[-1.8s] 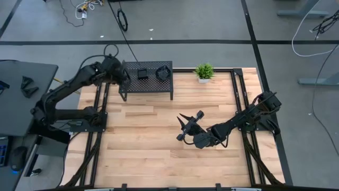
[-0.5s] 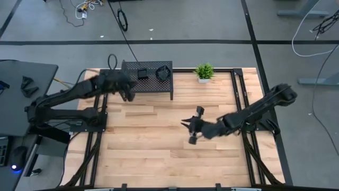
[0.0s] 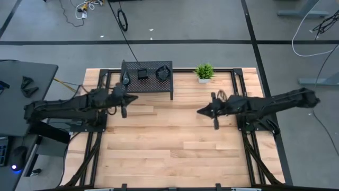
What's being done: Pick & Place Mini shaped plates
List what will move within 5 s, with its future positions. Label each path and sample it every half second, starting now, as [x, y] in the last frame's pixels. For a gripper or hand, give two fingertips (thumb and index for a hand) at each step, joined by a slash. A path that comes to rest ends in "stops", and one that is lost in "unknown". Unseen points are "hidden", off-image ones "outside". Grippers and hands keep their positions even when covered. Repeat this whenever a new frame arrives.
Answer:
robot's left gripper: [138, 97]/[139, 98] [129, 93]/[129, 93] [129, 98]/[129, 98] [132, 103]/[132, 103] [132, 102]/[132, 103] [133, 109]/[132, 110] [133, 106]/[133, 107] stops
robot's right gripper: [196, 113]/[196, 112] [210, 105]/[210, 104] [211, 103]/[211, 103] [211, 102]/[211, 102] [211, 102]/[211, 101] [211, 102]/[211, 101] [211, 102]/[211, 101] [213, 107]/[213, 106] [212, 114]/[212, 113] [213, 115]/[213, 115] [212, 111]/[212, 111]

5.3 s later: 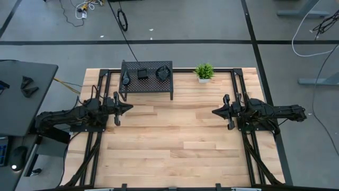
robot's left gripper: [133, 106]/[133, 107] [133, 106]/[133, 107] [133, 106]/[133, 107] [131, 117]/[131, 118] stops

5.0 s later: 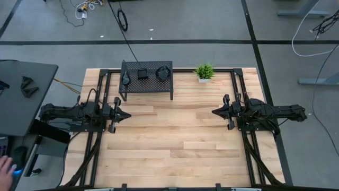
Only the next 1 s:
human hand: [0, 172]/[1, 159] [1, 171]/[12, 153] [1, 170]/[13, 153]

